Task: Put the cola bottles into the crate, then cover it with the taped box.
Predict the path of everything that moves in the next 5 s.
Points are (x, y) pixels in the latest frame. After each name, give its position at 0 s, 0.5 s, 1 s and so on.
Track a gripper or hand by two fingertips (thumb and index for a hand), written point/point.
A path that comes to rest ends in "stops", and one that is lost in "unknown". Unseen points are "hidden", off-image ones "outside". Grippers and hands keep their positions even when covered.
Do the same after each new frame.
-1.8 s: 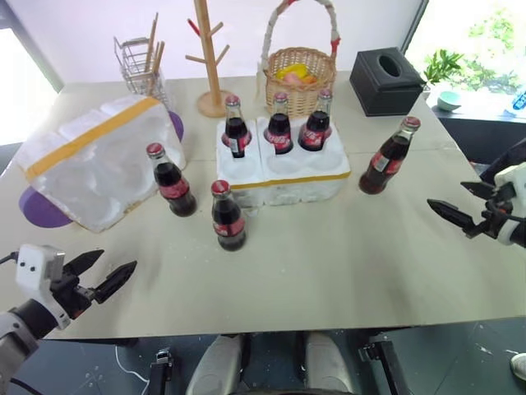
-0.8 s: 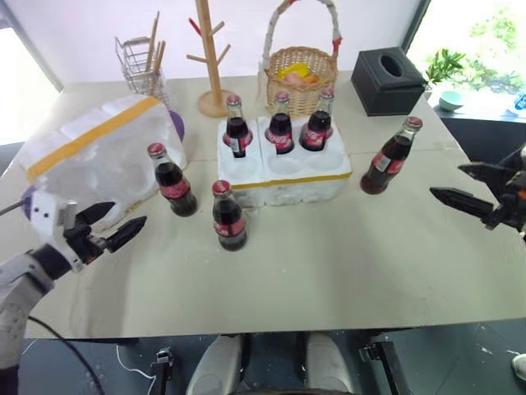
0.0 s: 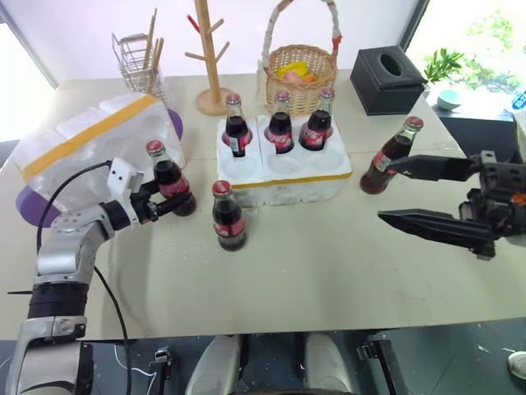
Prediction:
glass cola bottle: (172, 181) (213, 159) (255, 138) (293, 124) (294, 144) (294, 151) stops
glass cola bottle: (228, 218) (231, 217) (234, 216) (238, 214) (236, 214) (235, 215) (234, 216) (233, 217) (232, 196) (237, 167) (241, 147)
glass cola bottle: (389, 159) (393, 159) (397, 159) (400, 160) (397, 158) (395, 158) (393, 157) (391, 156) (392, 157) stops
white foam box with yellow tape: (99, 159) (101, 157) (103, 155) (107, 152) (105, 153) (103, 154) (102, 155) (100, 156) (101, 155) stops
left gripper: (170, 178)/(192, 193) (216, 158)/(231, 176) (261, 139)/(271, 159) (301, 125)/(307, 149) (274, 119)/(284, 146) (256, 135)/(266, 163) (245, 168)/(253, 194) (234, 200)/(239, 225) (234, 181)/(239, 204) (240, 155)/(244, 174) (244, 139)/(249, 156)
right gripper: (385, 165)/(377, 213) (389, 170)/(375, 215) (393, 175)/(373, 217) (395, 179)/(371, 221) (390, 174)/(366, 213) (383, 172)/(362, 210) (376, 172)/(358, 211) (368, 173)/(353, 211) (364, 179)/(349, 219) (360, 182)/(346, 222) (358, 185)/(343, 225)

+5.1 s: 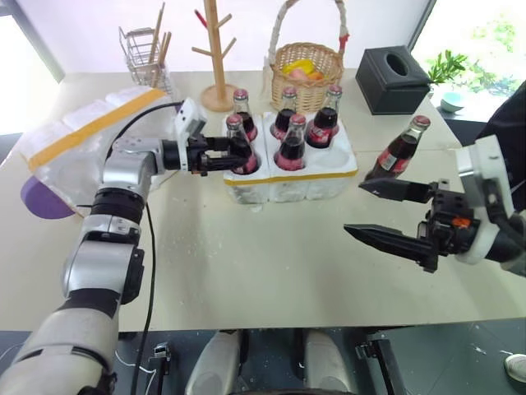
glass cola bottle: (291, 150) (287, 149) (287, 149) (285, 149) (279, 149) (275, 147) (281, 147) (279, 147) stops
glass cola bottle: (241, 151) (240, 152) (239, 151) (239, 151) (233, 153) (229, 152) (234, 151) (231, 151) stops
glass cola bottle: (395, 157) (390, 156) (388, 156) (388, 156) (381, 153) (404, 116) (339, 104) (324, 143) (316, 143) stops
white foam box with yellow tape: (104, 153) (99, 156) (99, 156) (98, 157) (91, 160) (86, 163) (92, 160) (90, 160) (84, 163) (88, 160) (92, 153)
left gripper: (243, 143)/(248, 161) (185, 103)/(197, 134) (212, 173)/(209, 213) (228, 170)/(230, 211) (226, 170)/(229, 211) (226, 167)/(232, 209) (227, 165)/(233, 204) (210, 161)/(218, 199) (15, 154)/(41, 197) outside (28, 179)/(54, 211)
right gripper: (358, 185)/(343, 225) (360, 182)/(348, 223) (435, 178)/(404, 197) (415, 164)/(383, 170) (392, 156)/(366, 160) (403, 118)/(381, 132) (339, 109)/(317, 123) (329, 138)/(302, 158) (385, 111)/(364, 143) (365, 117)/(352, 152) (371, 125)/(356, 162)

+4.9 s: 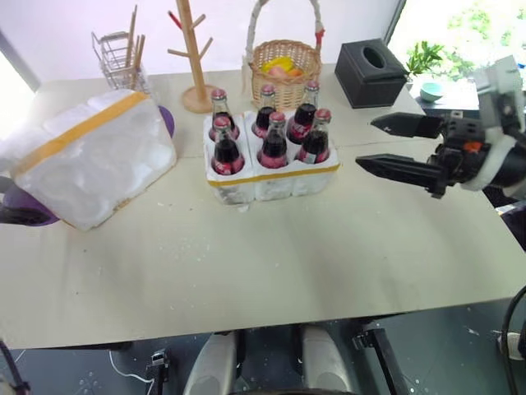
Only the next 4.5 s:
glass cola bottle: (274, 147) (279, 146) (284, 146) (283, 146) (290, 147) (292, 147) (292, 147) (291, 147) hidden hidden
glass cola bottle: (227, 151) (232, 151) (238, 150) (236, 150) (244, 151) (246, 151) (246, 151) (245, 151) hidden hidden
glass cola bottle: (314, 143) (320, 144) (325, 144) (324, 145) (330, 146) (332, 146) (332, 146) (332, 146) hidden hidden
white foam box with yellow tape: (90, 159) (102, 129) (115, 100) (228, 32) (267, 48) (281, 68) (294, 85) (297, 97) (291, 113) (285, 122)
left gripper: (23, 184)/(51, 218) (48, 160)/(67, 185) (72, 136)/(82, 152) (147, 60)/(154, 74) (181, 70)/(186, 82) (196, 78)/(201, 89) (210, 80)/(213, 92) (212, 87)/(215, 99) (206, 101)/(209, 120) (168, 118)/(181, 144)
right gripper: (370, 123)/(355, 160) (376, 135)/(361, 173) (383, 147)/(367, 187) (388, 139)/(367, 176) (394, 138)/(370, 172) (394, 137)/(369, 170) (393, 136)/(368, 168) (392, 134)/(366, 167) (393, 133)/(367, 165) (395, 139)/(372, 169)
human hand: outside outside outside outside outside outside outside (523, 81)/(515, 81) (515, 84)/(508, 82) (506, 84)/(496, 82)

